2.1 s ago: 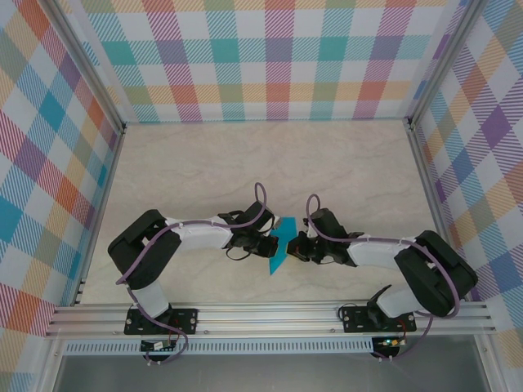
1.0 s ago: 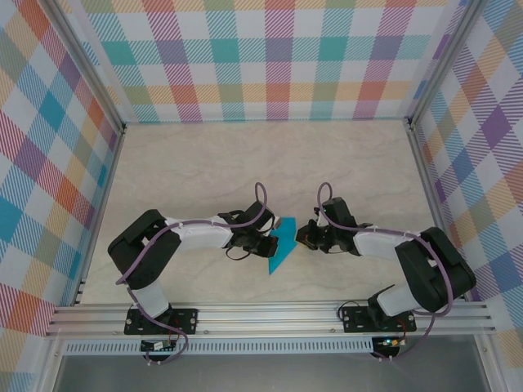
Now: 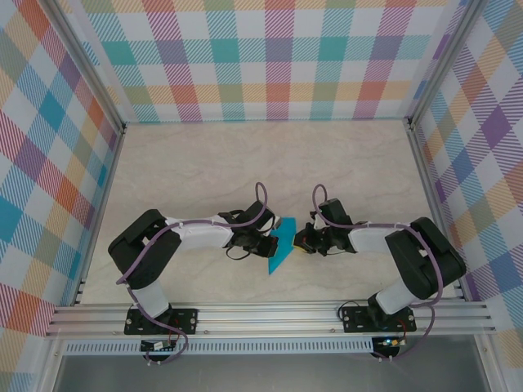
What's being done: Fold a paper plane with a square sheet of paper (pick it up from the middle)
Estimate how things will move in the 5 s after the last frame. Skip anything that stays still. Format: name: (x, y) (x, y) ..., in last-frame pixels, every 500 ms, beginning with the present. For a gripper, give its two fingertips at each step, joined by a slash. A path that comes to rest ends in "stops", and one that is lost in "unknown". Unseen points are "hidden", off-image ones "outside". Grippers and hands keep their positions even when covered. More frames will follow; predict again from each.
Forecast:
robot's left gripper: (273, 251)/(273, 251) (272, 250)/(272, 250) (271, 249)/(272, 249) (270, 249)/(270, 249) (269, 249)/(270, 249) (268, 249)/(269, 249) (264, 245)/(275, 249) (258, 237)/(265, 239) (270, 255)/(273, 256) (266, 251)/(269, 251) (269, 255)/(271, 256)
robot's right gripper: (293, 244)/(293, 244) (293, 245)/(293, 245) (293, 245)/(293, 245) (291, 231)/(291, 231) (287, 231)/(287, 231) (287, 231)/(287, 231) (287, 231)/(287, 231) (287, 224)/(287, 224) (292, 241)/(292, 241) (278, 253)/(278, 253) (280, 253)/(280, 253)

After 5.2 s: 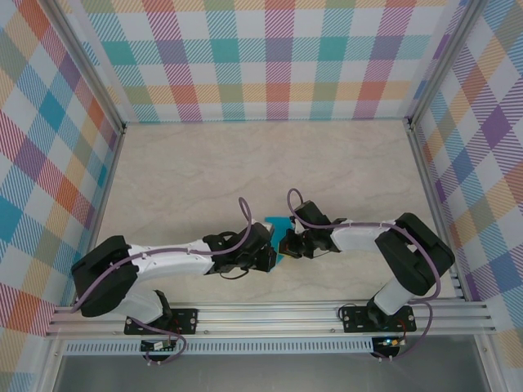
robot's right gripper: (280, 252)/(280, 252) (280, 250)/(280, 250) (273, 250)/(274, 251) (282, 248)/(282, 248) (291, 239)/(292, 239) (292, 231)/(292, 231) (281, 252)/(282, 252) (294, 239)/(294, 239) (294, 231)/(295, 231) (279, 250)/(279, 250) (278, 250)/(278, 250)

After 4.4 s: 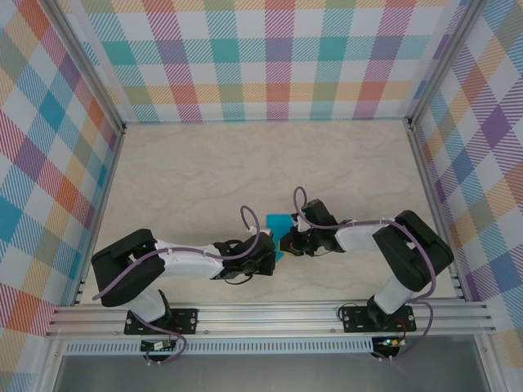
robot's left gripper: (272, 263)/(272, 263) (268, 259)/(268, 259) (278, 260)/(278, 260) (274, 262)/(274, 262) (269, 260)/(269, 260) (270, 261)/(270, 261) (259, 269)/(259, 269) (271, 258)/(271, 258) (262, 268)/(262, 268) (265, 262)/(265, 262) (269, 265)/(269, 265)

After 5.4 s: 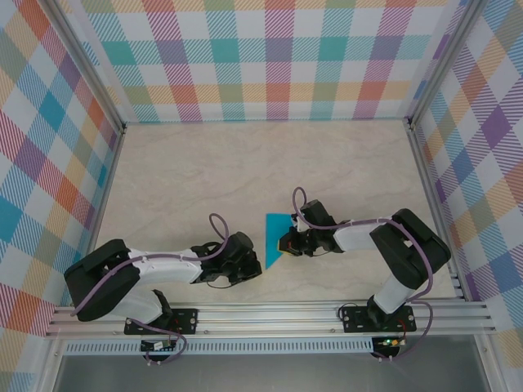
robot's left gripper: (259, 271)/(259, 271) (267, 249)/(267, 249) (276, 246)/(276, 246) (274, 246)/(274, 246) (265, 243)/(267, 243) (259, 244)/(262, 243) (255, 244)/(267, 244) (258, 251)/(272, 253) (257, 246)/(270, 249) (266, 253)/(273, 255) (268, 256)/(272, 257)
robot's right gripper: (279, 249)/(279, 249) (285, 236)/(288, 238) (294, 236)/(303, 241) (287, 237)/(294, 242) (283, 238)/(288, 240) (280, 241)/(281, 241) (279, 241)/(280, 242) (272, 231)/(272, 231) (274, 233)/(278, 236) (277, 233)/(280, 235) (279, 236)/(282, 238)

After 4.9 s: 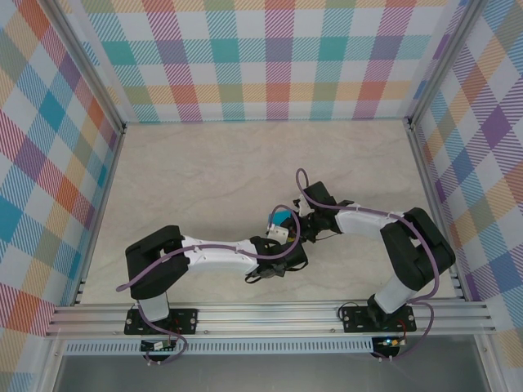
folded teal paper: (283, 234) (281, 234) (278, 234) (277, 234) (276, 234) stops
robot's left gripper: (268, 256)/(273, 258) (269, 257)/(271, 258) (267, 257)/(268, 258) (267, 257)/(268, 257) (267, 255)/(269, 255) (267, 256)/(268, 256) (266, 256)/(268, 256) (265, 257)/(266, 256) (263, 257)/(267, 256) (257, 257)/(265, 255) (258, 256)/(267, 256)
robot's right gripper: (279, 236)/(282, 238) (281, 235)/(286, 237) (293, 228)/(302, 233) (292, 235)/(298, 238) (288, 239)/(293, 242) (285, 239)/(288, 240) (278, 240)/(281, 241) (270, 238)/(272, 239) (265, 236)/(268, 237) stops

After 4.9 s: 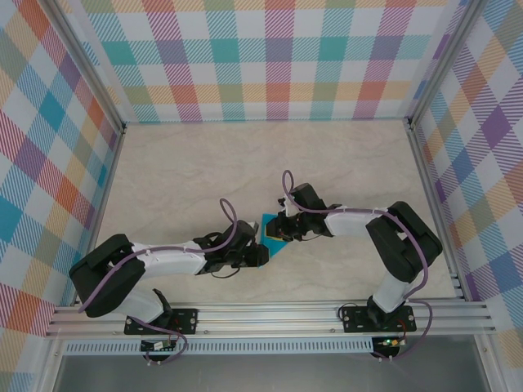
robot's left gripper: (259, 256)/(267, 256) (260, 254)/(267, 255) (261, 256)/(264, 256) (262, 257)/(262, 257) (258, 259)/(258, 259) (258, 258)/(258, 258) (255, 259)/(255, 259) (255, 258)/(255, 258) (257, 258)/(258, 257) (252, 259)/(255, 258) (253, 260)/(255, 260)
robot's right gripper: (264, 235)/(267, 236) (264, 234)/(267, 235) (264, 234)/(267, 235) (264, 234)/(267, 235) (265, 230)/(269, 231) (263, 238)/(266, 239) (256, 236)/(258, 237) stops

